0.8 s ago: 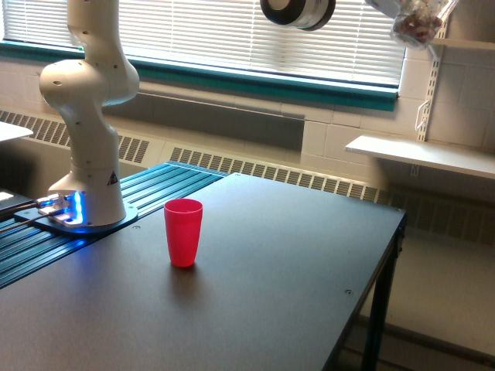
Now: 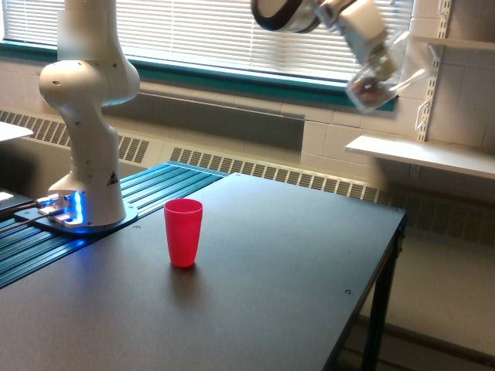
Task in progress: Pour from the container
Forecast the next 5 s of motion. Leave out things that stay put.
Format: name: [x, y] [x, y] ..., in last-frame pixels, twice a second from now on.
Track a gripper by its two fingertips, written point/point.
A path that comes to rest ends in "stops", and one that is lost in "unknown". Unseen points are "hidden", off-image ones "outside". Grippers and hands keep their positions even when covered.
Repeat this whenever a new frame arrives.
clear plastic cup: [384, 76] [322, 82] [286, 82] [254, 86] [225, 95] [194, 111] [165, 129] [145, 132] [127, 130] [123, 133] [135, 141]
pile of wrapped candies: [368, 91] [303, 94] [267, 94] [235, 97] [206, 105] [175, 121] [145, 137] [126, 139] [108, 137] [104, 138] [117, 144]
single wrapped candy: [376, 96] [312, 99] [276, 99] [244, 103] [215, 112] [185, 127] [155, 144] [136, 147] [119, 146] [116, 147] [130, 153]
gripper: [379, 81]/[378, 82] [316, 89]/[317, 89] [282, 88]/[283, 88] [250, 94]/[251, 94] [225, 102]/[226, 102] [190, 119]/[191, 118] [164, 136]/[165, 135] [147, 140]/[148, 140] [127, 136]/[128, 135] [126, 137]/[126, 136] [136, 144]/[135, 144]

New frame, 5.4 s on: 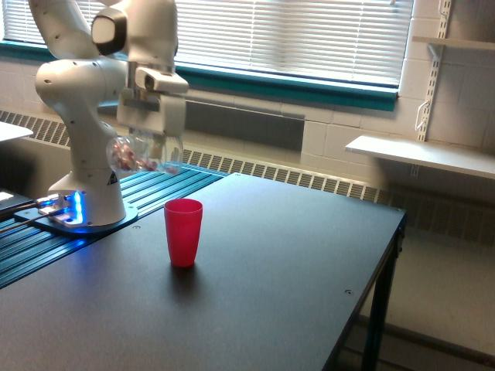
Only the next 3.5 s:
clear plastic cup: [145, 153] [160, 164] [157, 161] [153, 159] [149, 158] [139, 162] [141, 166] [145, 168]
pile of wrapped candies: [129, 158] [147, 170] [145, 169] [144, 167] [141, 167] [132, 172] hidden hidden
single wrapped candy: [150, 165] [177, 177] [194, 197] [211, 217] [225, 233] stops
gripper: [148, 157]/[146, 156] [161, 167]/[159, 166] [164, 169]/[163, 168] [161, 165]/[159, 165] [150, 160]/[149, 159] [141, 165]/[139, 164] [142, 169]/[141, 168] [146, 169]/[145, 169]

